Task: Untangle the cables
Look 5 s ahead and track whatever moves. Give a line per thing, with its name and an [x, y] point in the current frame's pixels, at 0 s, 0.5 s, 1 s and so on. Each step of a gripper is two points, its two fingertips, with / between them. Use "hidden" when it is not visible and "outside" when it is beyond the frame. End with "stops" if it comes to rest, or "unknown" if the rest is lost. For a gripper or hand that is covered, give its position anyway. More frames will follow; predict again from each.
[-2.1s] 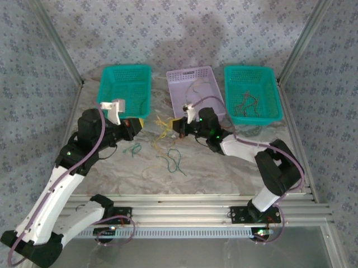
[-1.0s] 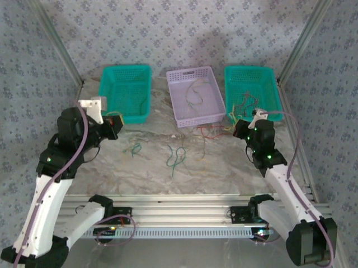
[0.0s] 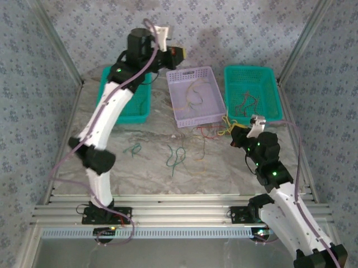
yellow cable: [186, 89] [196, 96] [201, 102] [201, 106] stops
yellow cable: [228, 125] [229, 125] [230, 125] [223, 110] [209, 101] [197, 101] [192, 106] stops
robot's left gripper: [183, 52]/[184, 52] [203, 74]/[203, 74] [198, 80]/[213, 82] [175, 60]/[195, 62] [145, 95]/[166, 98] [130, 116]/[151, 119] stops
robot's right gripper: [233, 125]/[234, 125] [236, 127]/[236, 127] [237, 126]/[237, 126] [231, 113]/[231, 113] [213, 90]/[213, 90] [201, 94]/[202, 94] [198, 94]/[207, 95] [199, 143]/[211, 141] [194, 161]/[205, 158] [198, 161]/[204, 159] [202, 151]/[202, 151]

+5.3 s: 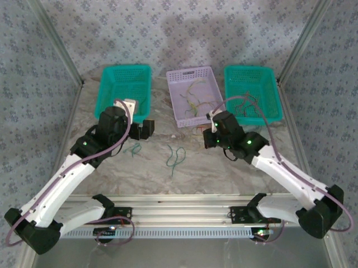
yellow cable: [197, 147] [201, 116] [198, 80] [198, 61] [199, 48] [202, 52] [198, 51] [195, 81] [186, 110] [183, 117] [183, 117]
green cable: [176, 158] [198, 151] [207, 140] [206, 142] [204, 146] stops
robot's left gripper: [129, 117]/[151, 121] [129, 117]/[151, 121] [132, 118]/[154, 123] [137, 120]/[157, 125] [159, 119]/[176, 123] [178, 108]/[193, 112] [186, 102]/[201, 107] [185, 105]/[200, 110] [174, 104]/[191, 111] [152, 108]/[172, 114] [141, 105]/[163, 111]
robot's right gripper: [206, 134]/[206, 133] [205, 90]/[206, 90] [198, 74]/[198, 74] [202, 47]/[202, 47] [205, 31]/[205, 31] [198, 31]/[198, 31] [201, 27]/[201, 27] [197, 53]/[197, 53] [196, 82]/[196, 82] [195, 89]/[203, 90] [180, 113]/[190, 111]

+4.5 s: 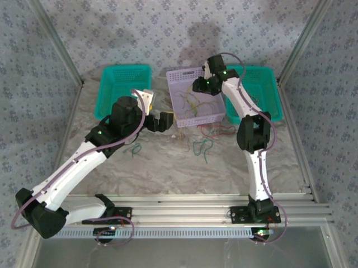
yellow cable: [183, 117] [183, 117] [183, 117] [183, 117] [183, 114] [185, 102] [185, 95] [184, 98] stops
robot's left gripper: [152, 107]/[172, 114] [142, 105]/[163, 111] [136, 105]/[158, 110] [136, 104]/[159, 110] [135, 104]/[159, 111] [135, 105]/[159, 111] [136, 105]/[159, 111] [137, 105]/[159, 112] stops
robot's right gripper: [195, 89]/[202, 90] [180, 113]/[191, 110] [176, 144]/[186, 140] [181, 147]/[187, 145] [184, 134]/[184, 134] [188, 99]/[188, 99] [188, 78]/[188, 78] [186, 100]/[196, 100] [184, 106]/[192, 105] [182, 113]/[190, 112] [185, 114]/[187, 114]

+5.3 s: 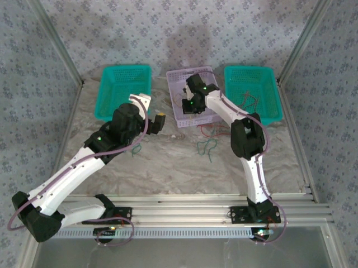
green cable: [208, 146] [208, 146] [208, 146] [208, 146] [208, 146] [208, 146] [208, 146] [209, 146] [210, 146] [211, 147] [201, 132]
robot's left gripper: [138, 107]/[161, 114] [138, 107]/[161, 114] [138, 107]/[161, 114] [139, 107]/[161, 114] [140, 107]/[162, 115] [169, 127]/[188, 139] [187, 149]/[203, 158] [199, 150]/[209, 155] [199, 147]/[205, 150] [202, 148]/[202, 148] [195, 131]/[195, 131]
robot's right gripper: [187, 111]/[187, 111] [192, 86]/[193, 86] [189, 96]/[199, 96] [202, 104]/[214, 103] [201, 145]/[212, 143] [211, 131]/[224, 131] [232, 129]/[246, 133] stops

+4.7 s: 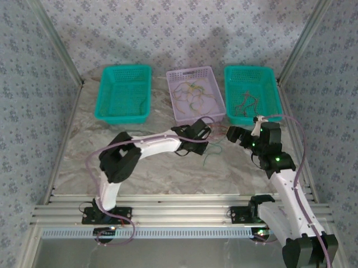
green cable: [211, 147] [194, 122] [132, 107] [123, 109] stops
robot's left gripper: [200, 147]/[201, 147] [181, 122]/[181, 122] [127, 103]/[127, 103] [117, 107]/[118, 107] [116, 111]/[124, 109] [111, 101]/[125, 95] [106, 103]/[121, 95] [111, 110]/[127, 103] [120, 147]/[135, 141] [121, 156]/[135, 151] [128, 153]/[140, 149]
robot's right gripper: [230, 130]/[247, 136] [225, 132]/[242, 137] [214, 138]/[232, 141] [212, 132]/[230, 135] [212, 132]/[227, 134] [215, 131]/[226, 132] [210, 134]/[219, 134] [211, 129]/[222, 129] [204, 125]/[220, 124] [203, 128]/[220, 126] [201, 129]/[218, 127]

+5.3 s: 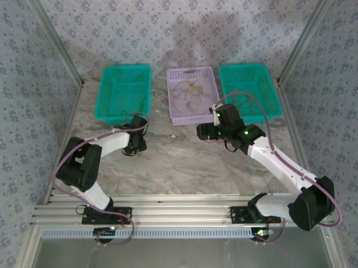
robot's left gripper: [132, 150]/[140, 147] [136, 147]/[137, 147] [126, 142]/[139, 137] [124, 144]/[136, 139] [129, 138]/[141, 133] [132, 134]/[139, 132] [134, 133]/[136, 132] [133, 139]/[133, 139] [128, 134]/[129, 134] [119, 106]/[119, 106] [126, 95]/[126, 94]
robot's right gripper: [200, 130]/[217, 127] [199, 131]/[216, 127] [197, 132]/[213, 128] [194, 135]/[210, 130] [193, 137]/[210, 131] [193, 138]/[209, 132] [193, 138]/[209, 132] [195, 138]/[212, 131] [200, 138]/[217, 132] [211, 134]/[229, 133] [218, 135]/[236, 139]

